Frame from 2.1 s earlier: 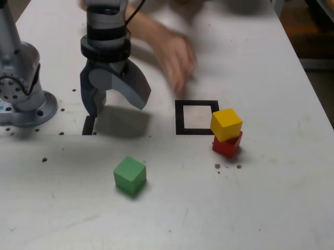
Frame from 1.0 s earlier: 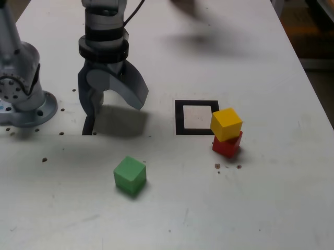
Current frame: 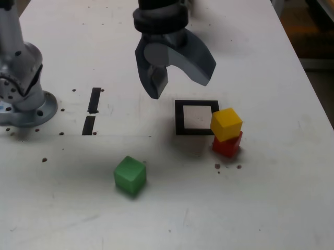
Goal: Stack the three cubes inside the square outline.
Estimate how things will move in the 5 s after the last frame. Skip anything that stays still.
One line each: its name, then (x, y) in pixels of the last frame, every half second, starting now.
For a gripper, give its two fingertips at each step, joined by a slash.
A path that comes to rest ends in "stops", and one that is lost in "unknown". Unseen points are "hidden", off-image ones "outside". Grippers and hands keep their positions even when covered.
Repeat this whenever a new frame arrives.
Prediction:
yellow cube: (226, 124) (226, 124) (226, 124) (226, 124) (221, 122) (200, 103) (157, 69) (157, 70) (156, 80) (160, 83) (160, 83)
gripper: (211, 100)/(162, 94) (245, 124)/(192, 114) (259, 137)/(207, 126) (252, 139)/(206, 129) (226, 134)/(209, 130) (200, 107)/(195, 106) (154, 69)/(149, 68) (166, 78)/(148, 76) (185, 83)/(144, 79) (211, 83)/(165, 78) (208, 96)/(162, 79)

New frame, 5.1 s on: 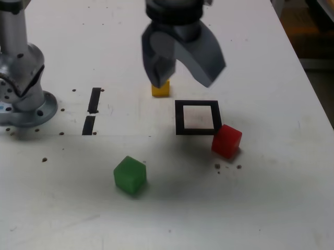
red cube: (227, 141) (227, 141) (227, 141) (227, 141) (227, 141) (230, 143) (217, 125) (205, 107) (195, 103) (191, 110) (194, 114)
gripper: (214, 101)/(167, 83) (239, 143)/(192, 118) (238, 161)/(195, 133) (239, 160)/(199, 135) (232, 158)/(209, 144) (218, 145)/(218, 145) (205, 108)/(205, 108) (198, 107)/(198, 107) (182, 109)/(182, 109) (198, 120)/(180, 118) (219, 128)/(180, 121)

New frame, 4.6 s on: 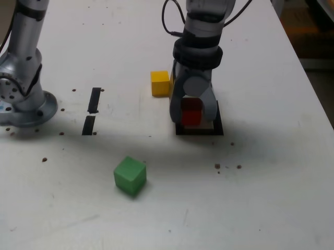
yellow cube: (160, 83) (160, 83) (160, 83) (160, 83) (160, 83) (160, 83) (160, 83) (158, 83) (157, 83) (170, 83) (183, 85)
gripper: (204, 123)/(179, 119) (221, 128)/(180, 121) (207, 104)/(163, 97) (184, 80)/(139, 75) (177, 69)/(136, 65) (181, 86)/(144, 81) (157, 89)/(144, 87) (148, 89)/(148, 89) (145, 86)/(145, 86) (151, 72)/(151, 72) (175, 91)/(175, 91)

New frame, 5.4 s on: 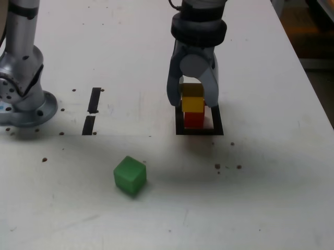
yellow cube: (193, 97) (192, 104) (194, 99) (196, 99) stops
green cube: (130, 175) (130, 175) (130, 175) (130, 175) (130, 175) (130, 175) (130, 175) (130, 175) (129, 175) (125, 173) (132, 127)
gripper: (182, 102)/(181, 102) (195, 113)/(181, 110) (201, 108)/(182, 104) (225, 108)/(181, 100) (212, 85)/(162, 78) (165, 115)/(118, 95) (149, 163)/(106, 136) (151, 192)/(110, 162) (133, 200)/(108, 180) (124, 184)/(119, 181) (123, 142)/(117, 140)

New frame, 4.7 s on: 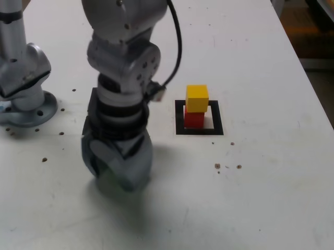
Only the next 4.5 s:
green cube: (121, 162) (140, 103) (194, 72) (198, 71) (201, 72) (202, 76) (203, 79) stops
gripper: (117, 173)/(112, 170) (136, 118)/(130, 116) (191, 87)/(184, 86) (194, 85)/(188, 84) (198, 85)/(192, 84) (217, 96)/(194, 93) (227, 98)/(192, 94) (231, 81)/(179, 78) (162, 77)/(113, 70) (147, 104)/(101, 95)

